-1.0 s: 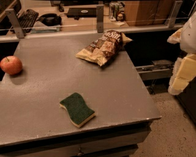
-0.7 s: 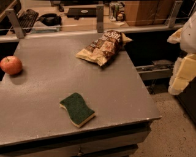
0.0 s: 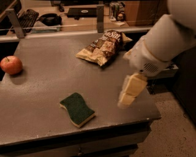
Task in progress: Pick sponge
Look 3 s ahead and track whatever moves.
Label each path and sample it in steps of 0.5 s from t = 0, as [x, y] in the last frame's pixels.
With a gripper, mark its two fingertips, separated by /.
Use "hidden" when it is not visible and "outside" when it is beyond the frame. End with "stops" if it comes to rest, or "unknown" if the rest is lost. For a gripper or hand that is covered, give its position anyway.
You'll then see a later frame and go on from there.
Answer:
green and yellow sponge: [77, 110] [77, 110] [77, 110] [77, 111] [76, 111] [79, 103] [89, 77]
robot gripper: [122, 106]/[124, 57] [98, 115]/[108, 70] [74, 124]/[92, 82] [60, 127]/[81, 94] [64, 120]/[80, 105] [69, 110]/[82, 98] [78, 85]/[91, 73]

